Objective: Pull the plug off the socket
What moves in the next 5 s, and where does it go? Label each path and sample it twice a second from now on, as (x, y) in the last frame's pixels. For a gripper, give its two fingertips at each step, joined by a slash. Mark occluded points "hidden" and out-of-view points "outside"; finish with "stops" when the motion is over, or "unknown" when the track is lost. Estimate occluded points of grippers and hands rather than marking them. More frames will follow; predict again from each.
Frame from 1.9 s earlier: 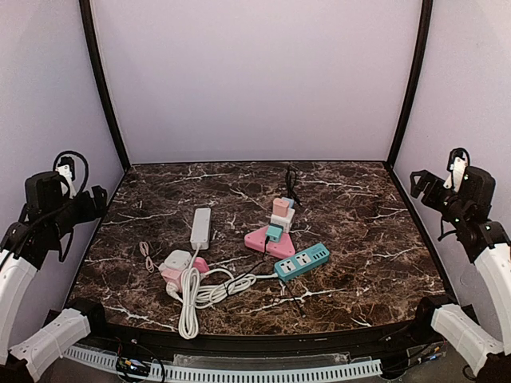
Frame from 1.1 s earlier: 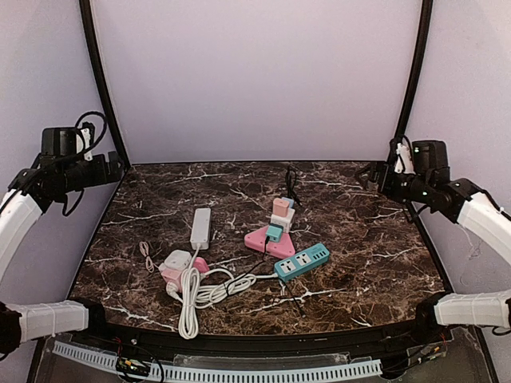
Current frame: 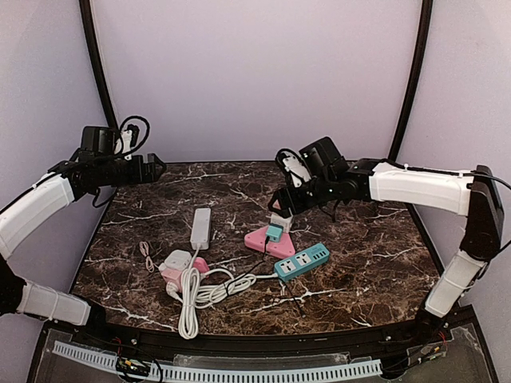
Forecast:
pink triangular socket: (270, 243) (270, 243) (270, 243) (270, 243) (269, 242) (267, 245) (259, 244) (251, 233) (244, 223) (237, 213) (239, 218)
teal plug with black cable: (274, 233) (274, 233) (274, 233) (274, 233) (273, 232) (271, 234) (264, 232) (257, 221) (249, 211) (241, 201) (242, 206)
white cube adapter with pink and blue chargers: (283, 215) (283, 215) (283, 215) (283, 215) (282, 215) (281, 218) (277, 214) (274, 202) (267, 192) (261, 182) (260, 187)
teal power strip: (302, 262) (302, 262) (302, 262) (302, 262) (302, 262) (304, 266) (307, 274) stops
robot's left gripper: (140, 170)/(166, 167) (142, 171)/(168, 168) (147, 176)/(172, 173) (147, 176)/(172, 173) (148, 176)/(173, 173) (148, 176)/(173, 173) (151, 177)/(175, 173) (167, 176)/(185, 170) (194, 182)/(203, 175) (201, 190)/(212, 188) (196, 182)/(211, 189)
robot's right gripper: (270, 207)/(290, 199) (280, 215)/(299, 206) (279, 221)/(296, 207) (280, 224)/(295, 210) (280, 222)/(291, 213) (281, 225)/(292, 216) (272, 231)/(285, 222) (274, 211)/(289, 205) (268, 198)/(284, 190) (253, 194)/(271, 185) (258, 203)/(277, 196)

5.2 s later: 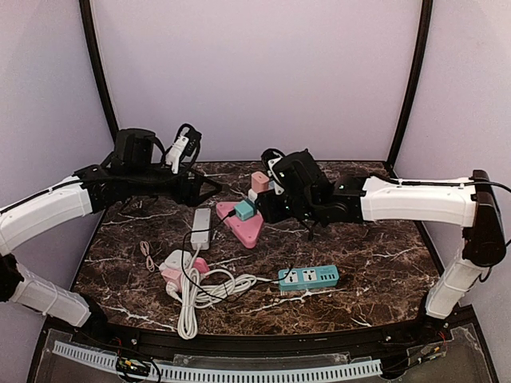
pink triangular socket: (241, 223) (242, 223) (242, 227) (241, 229) (239, 230) (238, 231) (238, 232) (236, 235) stops
teal plug with black cable: (244, 210) (244, 208) (242, 212) (239, 212) (238, 212) (237, 212) (235, 213) (233, 216) stops
white cube adapter with pink and blue chargers: (261, 191) (261, 188) (259, 192) (256, 192) (254, 192) (253, 192) (252, 193) (250, 196) stops
robot's left gripper: (203, 177)/(221, 188) (227, 191)/(243, 207) (228, 203)/(243, 219) (229, 213)/(243, 227) (230, 213)/(242, 225) (231, 214)/(239, 222) (231, 214)/(239, 222) (229, 218)/(236, 226) stops
robot's right gripper: (257, 203)/(276, 197) (256, 201)/(276, 196) (254, 206)/(274, 201) (251, 205)/(271, 200) (250, 205)/(269, 200) (248, 206)/(268, 200) (248, 206)/(267, 200) (244, 210)/(263, 202) stops

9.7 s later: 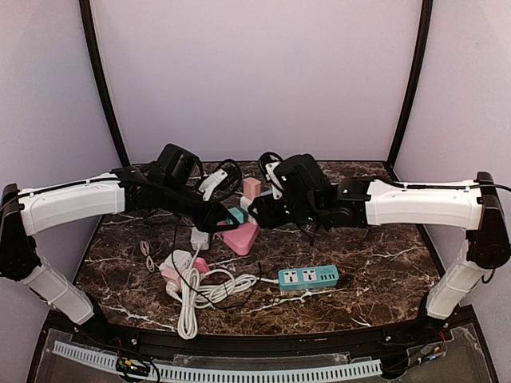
pink triangular socket: (238, 235) (244, 238) (253, 238) (264, 230) (259, 230) (258, 230) (257, 230) (257, 231) (256, 232) (253, 232) (246, 220)
teal plug with black cable: (236, 216) (235, 213) (230, 207) (201, 189) hidden hidden hidden hidden hidden (157, 212) (157, 212)
white cube adapter with pink and blue chargers: (255, 196) (260, 203) (269, 206) (283, 199) (280, 198) (279, 197) (279, 196) (279, 196) (278, 198) (275, 198) (272, 187)
robot's left gripper: (230, 217)/(237, 224) (230, 214)/(237, 221) (229, 212)/(237, 220) (194, 191)/(204, 195) (154, 203)/(164, 204) (150, 211)/(160, 211) (149, 214)/(162, 215) (145, 213)/(166, 214) (142, 202)/(167, 202) (149, 173)/(171, 171) (205, 179)/(214, 176)
robot's right gripper: (251, 209)/(270, 204) (258, 215)/(277, 209) (262, 216)/(281, 211) (279, 209)/(298, 205) (276, 208)/(294, 205) (275, 207)/(294, 204) (275, 208)/(294, 204) (275, 208)/(294, 204) (275, 208)/(293, 204) (273, 211)/(290, 205) (266, 198)/(283, 191)

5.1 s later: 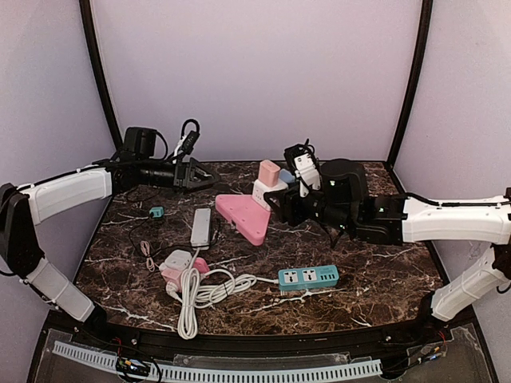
robot's left gripper: (213, 184)/(219, 179) (228, 202)/(232, 194) (232, 205)/(233, 199) (233, 206)/(233, 202) (233, 207)/(234, 203) stops

